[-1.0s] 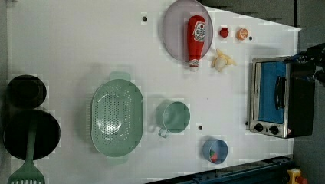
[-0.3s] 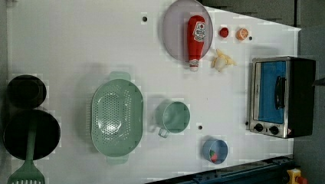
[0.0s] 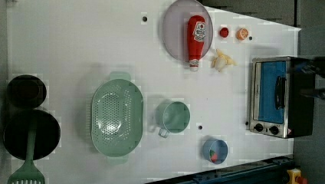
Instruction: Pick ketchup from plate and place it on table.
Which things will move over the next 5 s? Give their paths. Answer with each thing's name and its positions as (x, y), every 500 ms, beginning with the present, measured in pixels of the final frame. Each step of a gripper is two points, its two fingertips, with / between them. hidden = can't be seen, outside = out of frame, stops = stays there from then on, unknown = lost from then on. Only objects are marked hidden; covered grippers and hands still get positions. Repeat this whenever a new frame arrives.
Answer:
red plush ketchup bottle: (196, 41) (196, 41) (196, 41) (196, 41) (196, 40) (196, 39) (196, 38) (205, 39) (235, 34) (281, 36) (284, 62)
black robot gripper: (289, 67)/(301, 93) (249, 69)/(265, 83) (222, 60)/(239, 68) (205, 53)/(222, 58) (198, 49)/(212, 53) (193, 46)/(203, 48) (188, 42)/(195, 44) (196, 43)/(203, 44) (225, 38)/(234, 39) (269, 39)/(280, 40) (272, 62)/(282, 63)

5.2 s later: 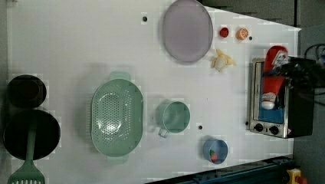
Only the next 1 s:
red plush ketchup bottle: (274, 76) (248, 92) (229, 96)
black robot gripper: (263, 75)/(272, 75) (237, 92)/(245, 93) (218, 97)/(226, 99)

